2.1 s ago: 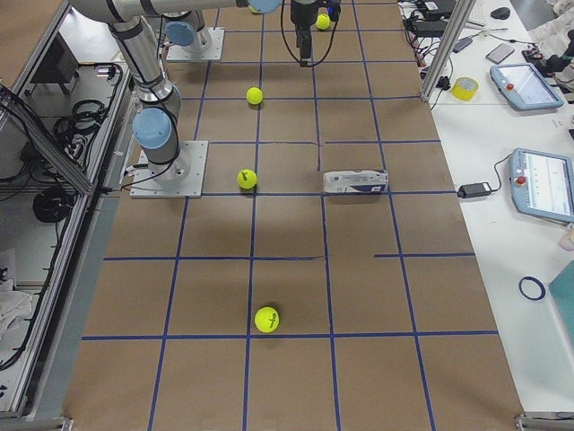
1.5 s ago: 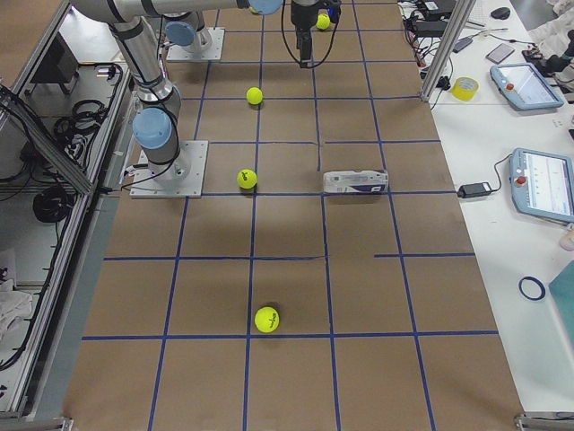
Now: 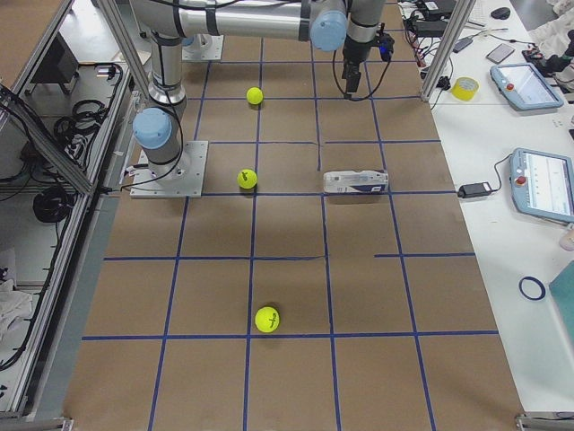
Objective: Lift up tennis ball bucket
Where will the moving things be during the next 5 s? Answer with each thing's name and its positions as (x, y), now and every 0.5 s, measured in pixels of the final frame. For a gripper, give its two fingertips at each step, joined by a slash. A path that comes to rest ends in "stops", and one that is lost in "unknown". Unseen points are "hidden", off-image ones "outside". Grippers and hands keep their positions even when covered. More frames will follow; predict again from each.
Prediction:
white tennis ball can: (355, 182) (355, 182) (355, 182) (355, 182) (355, 182) (355, 182) (354, 169) (352, 149) (350, 130) (343, 104) (335, 89)
robot's right gripper: (345, 80)/(347, 99) (381, 122)/(383, 141) (391, 155)/(394, 174) (386, 165)/(391, 184) (377, 170)/(381, 190) (373, 173)/(377, 193) (373, 176)/(377, 191) (376, 163)/(380, 177) (370, 125)/(379, 136) (353, 88)/(364, 96) (338, 75)/(350, 80)

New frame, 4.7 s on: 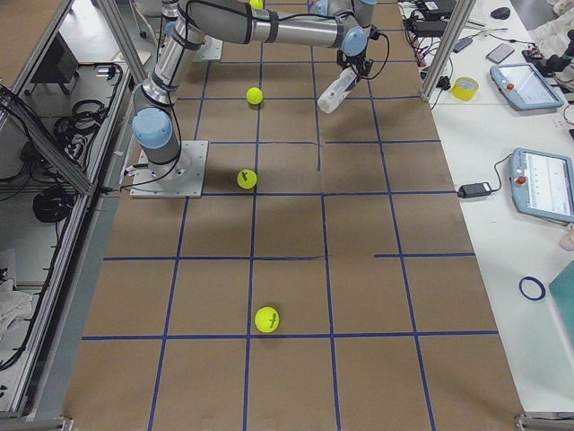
white tennis ball can: (338, 90) (332, 89) (327, 87) (325, 82) (324, 81) (325, 80) (326, 80) stops
robot's left gripper: outside outside outside outside outside outside outside (322, 8)/(324, 14) (328, 34)/(331, 39) (332, 56)/(336, 58) (331, 62)/(337, 61)
robot's right gripper: (345, 77)/(358, 83) (332, 75)/(345, 79) (323, 75)/(337, 76) (314, 70)/(327, 69) (310, 71)/(322, 69) (308, 69)/(327, 66) (317, 74)/(337, 74) (329, 82)/(350, 88) (331, 81)/(351, 92) (325, 56)/(344, 71) (311, 28)/(324, 45)

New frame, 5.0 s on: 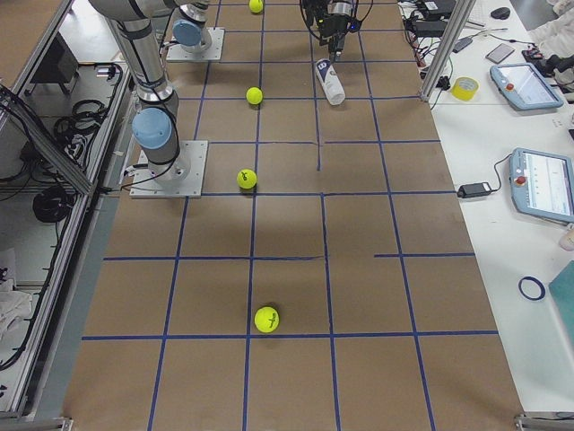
white tennis ball can: (330, 82) (330, 82) (330, 82) (331, 80) (337, 65) (341, 55) (340, 54) (341, 53) (344, 55) stops
robot's left gripper: (331, 62)/(337, 61) (328, 61)/(334, 59) (324, 65)/(331, 62) (326, 60)/(328, 60) (330, 46)/(331, 46) (341, 33)/(342, 33) (342, 39)/(342, 40) (340, 37)/(340, 37) (343, 44)/(343, 45) (343, 40)/(344, 49) (345, 18)/(346, 32)
robot's right gripper: (311, 28)/(323, 45) (312, 42)/(318, 58) (313, 45)/(317, 61) (312, 47)/(316, 63) (312, 47)/(315, 63) (310, 46)/(314, 63) stops

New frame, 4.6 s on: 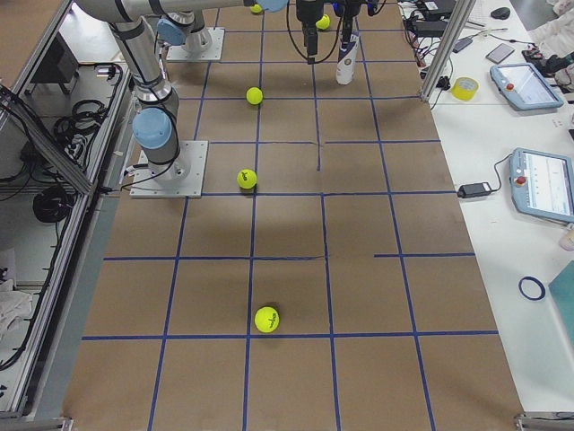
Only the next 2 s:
robot's left gripper: (344, 36)/(344, 47) (343, 12)/(343, 25) outside/(312, 8) outside outside

